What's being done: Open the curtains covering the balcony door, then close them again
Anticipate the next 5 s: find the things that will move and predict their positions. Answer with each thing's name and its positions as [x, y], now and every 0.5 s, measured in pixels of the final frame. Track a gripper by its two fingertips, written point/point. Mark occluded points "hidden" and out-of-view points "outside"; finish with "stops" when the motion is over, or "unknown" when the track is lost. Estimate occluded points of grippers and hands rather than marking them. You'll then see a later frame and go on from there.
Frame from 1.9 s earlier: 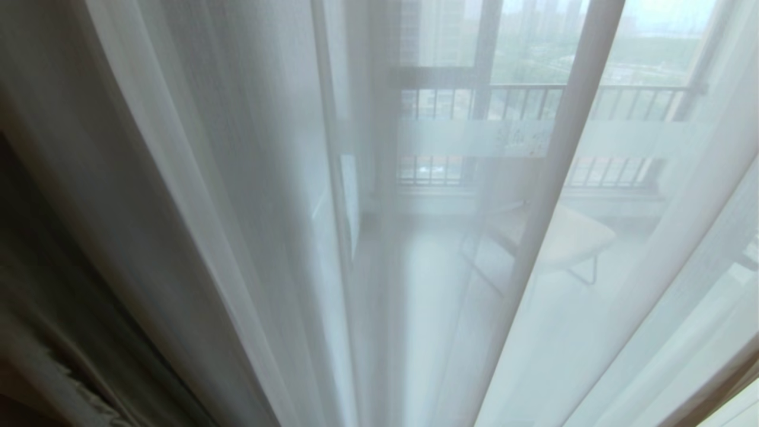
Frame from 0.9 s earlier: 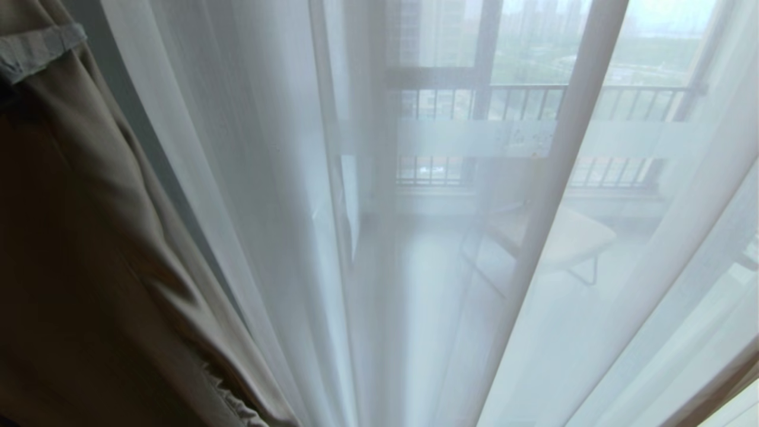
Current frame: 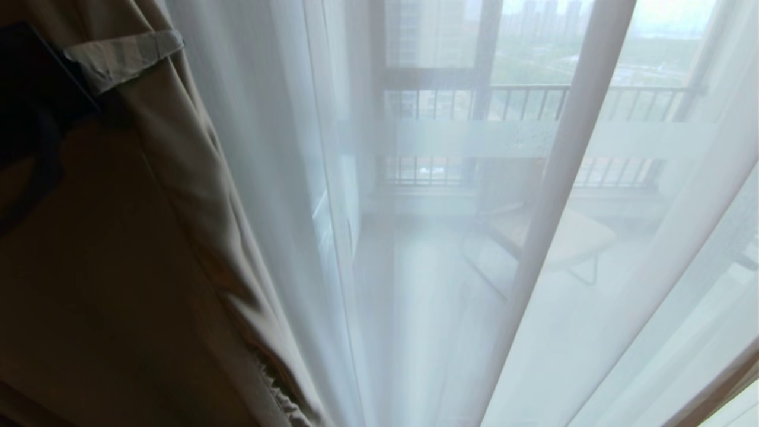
heavy beige curtain panel: [123, 232] [128, 231] [109, 237] [98, 243] [100, 243] [105, 240] [110, 239] [153, 224] [221, 215] [289, 206] [338, 205]
left gripper: [183, 39]/[170, 51] [203, 57]/[190, 67] [154, 40]/[144, 51] [107, 14]/[98, 25] [104, 7]/[95, 19] [96, 31]/[86, 43] [77, 87]/[68, 96] outside outside outside outside

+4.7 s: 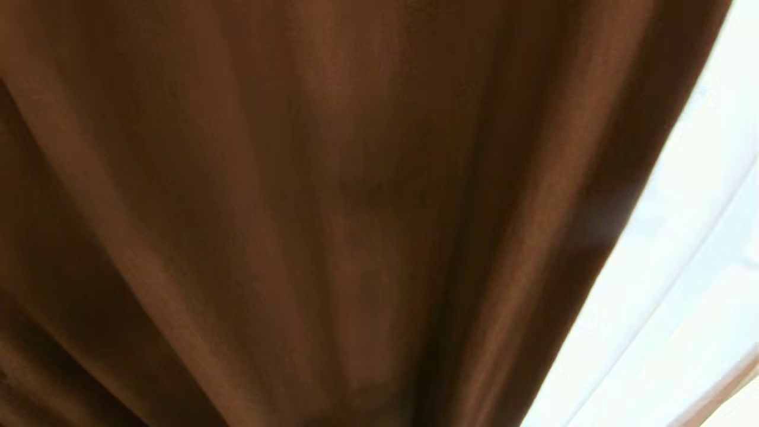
heavy beige curtain panel: [320, 202] [354, 208] [377, 213] stops

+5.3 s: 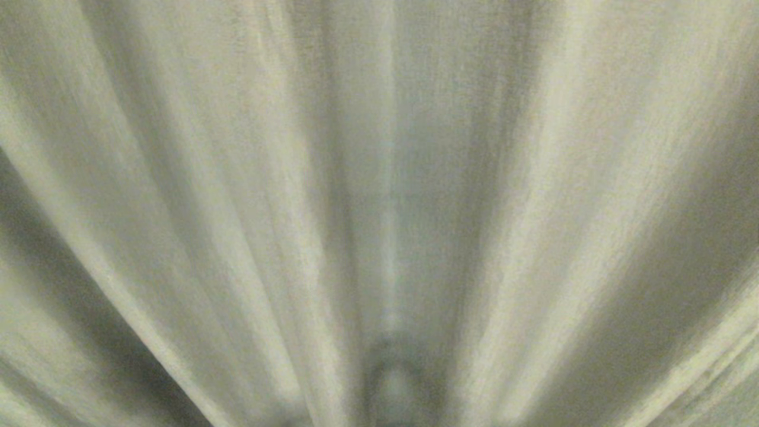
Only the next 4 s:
heavy beige curtain panel: [375, 212] [349, 208] [317, 205] [246, 210] [192, 214] stops
heavy beige curtain panel: [735, 403] [707, 340] [674, 280] [616, 241] [571, 213] stops

